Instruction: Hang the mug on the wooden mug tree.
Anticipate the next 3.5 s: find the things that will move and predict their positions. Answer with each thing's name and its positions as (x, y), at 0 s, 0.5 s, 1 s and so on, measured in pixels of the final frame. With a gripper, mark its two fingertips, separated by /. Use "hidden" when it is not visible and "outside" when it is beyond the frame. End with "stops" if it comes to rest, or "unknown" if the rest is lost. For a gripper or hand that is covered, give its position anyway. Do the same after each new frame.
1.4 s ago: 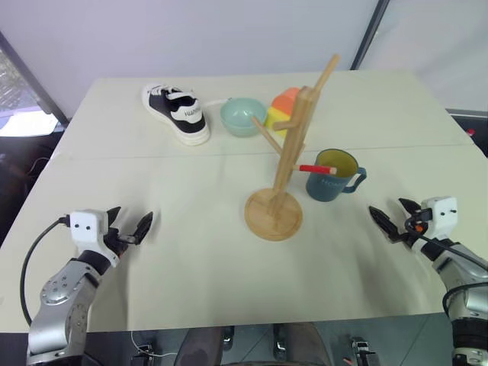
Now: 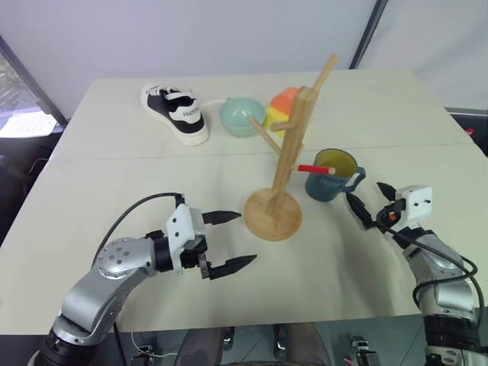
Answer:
blue mug with olive interior: (333, 175) (331, 174) (331, 179) (331, 193) (329, 200) (315, 201) (302, 202) (295, 201)
left gripper: (242, 215)/(257, 255) (244, 216)/(259, 257) (242, 212)/(257, 252) (237, 202)/(251, 240) (232, 189)/(245, 228) (232, 186)/(245, 225) (232, 183)/(246, 223) (229, 179)/(244, 219)
right gripper: (345, 191)/(377, 182) (343, 187)/(368, 179) (347, 180)/(355, 177) (349, 178)/(355, 173) (350, 170)/(354, 163) (335, 174)/(344, 151) (320, 179)/(334, 139) (329, 177)/(350, 138)

